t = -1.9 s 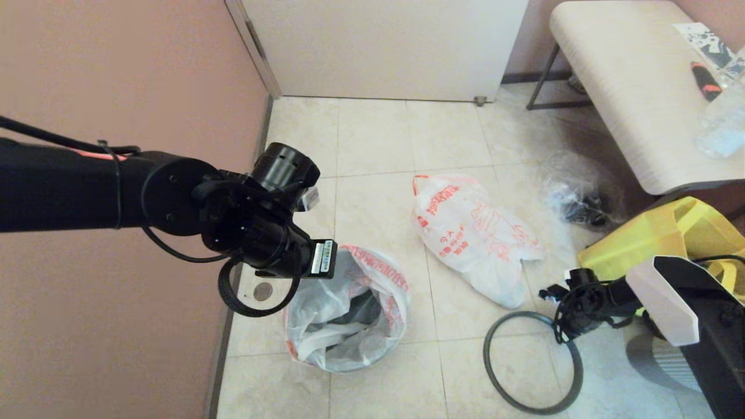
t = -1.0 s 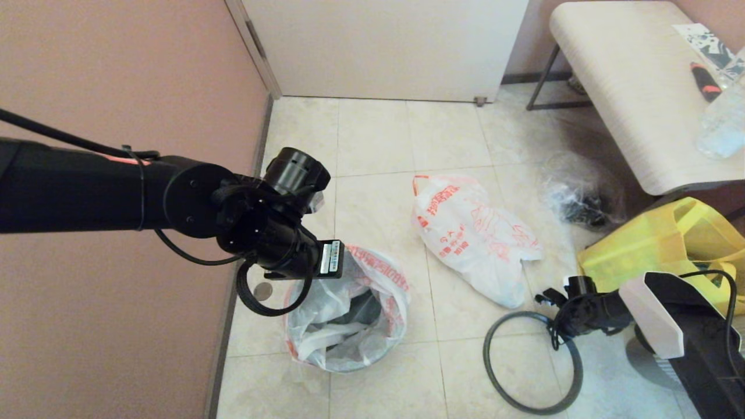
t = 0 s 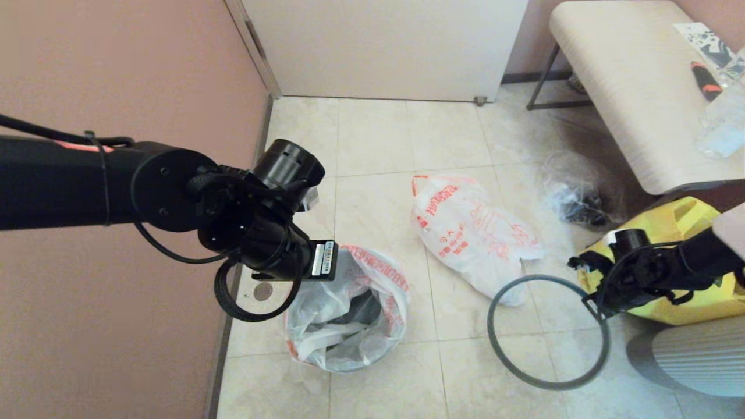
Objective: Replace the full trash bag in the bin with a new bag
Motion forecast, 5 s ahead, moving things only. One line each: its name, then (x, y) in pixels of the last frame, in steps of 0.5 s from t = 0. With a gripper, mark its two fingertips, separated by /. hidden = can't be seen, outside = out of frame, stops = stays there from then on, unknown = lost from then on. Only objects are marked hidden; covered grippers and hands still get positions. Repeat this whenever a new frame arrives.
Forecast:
gray plastic bin ring: (548, 332) (534, 303) (440, 263) (398, 293) (356, 322) (342, 314) (335, 308) (346, 308) (342, 314) (338, 322) (340, 331)
trash bin with white liner: (347, 308) (347, 308) (347, 308) (347, 308) (347, 308) (347, 308) (347, 308) (348, 309) (343, 315) (341, 323) (342, 331)
robot's left gripper: (319, 275)/(321, 275) (313, 261)/(314, 261) (308, 245)/(309, 245) (283, 230)/(284, 230) (273, 227)/(274, 227) (275, 231)/(276, 231) (276, 233)/(277, 233) (279, 236)/(280, 236) (279, 237)/(280, 237) (281, 238)/(282, 238) (282, 243)/(284, 243)
robot's right gripper: (596, 306)/(597, 305) (600, 272)/(601, 272) (514, 244)/(515, 244) (432, 260)/(432, 260) (414, 291)/(415, 290) (397, 286)/(398, 285) (392, 280)/(393, 280) (406, 275)/(407, 275) (400, 279)/(400, 278) (398, 285)/(398, 284) (396, 291)/(397, 290)

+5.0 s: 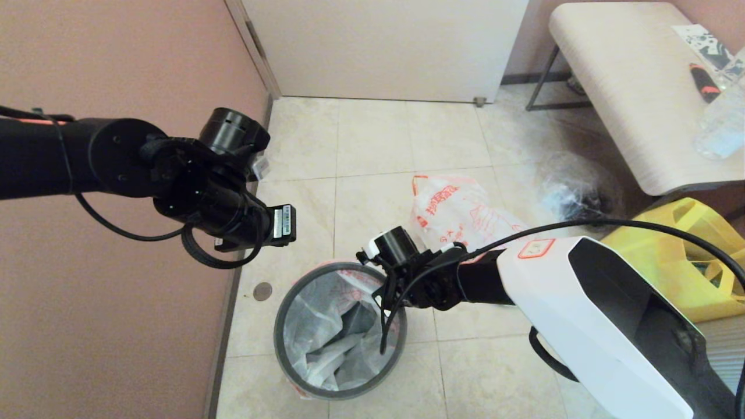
gray plastic bin ring: (340, 331) (338, 324) (336, 318) stops
trash bin with white liner: (342, 331) (340, 324) (338, 318) stops
robot's left gripper: (282, 243)/(284, 243) (283, 245)/(284, 245) (283, 245)/(284, 245) (282, 249)/(283, 249) (313, 271)/(314, 271) (317, 286)/(318, 286) (311, 297)/(311, 297) (310, 293)/(310, 292) (310, 310)/(311, 310) (311, 311)/(312, 310) (313, 288)/(314, 288)
robot's right gripper: (396, 291)/(397, 290) (392, 289)/(393, 289) (380, 297)/(401, 278) (385, 289)/(422, 270) (391, 283)/(404, 279) (394, 290)/(395, 290) (392, 303)/(393, 303) (388, 304)/(389, 304) (389, 299)/(390, 299) (390, 302)/(391, 302) (400, 287)/(401, 287)

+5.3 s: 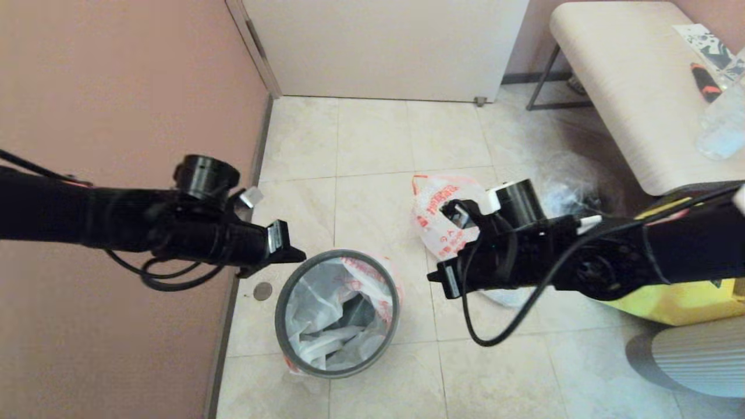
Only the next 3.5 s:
robot's left gripper: (301, 257)/(302, 257) (131, 265)/(132, 265) outside outside outside outside outside outside
robot's right gripper: (432, 273)/(433, 272) (587, 289)/(589, 289) outside outside outside outside outside outside

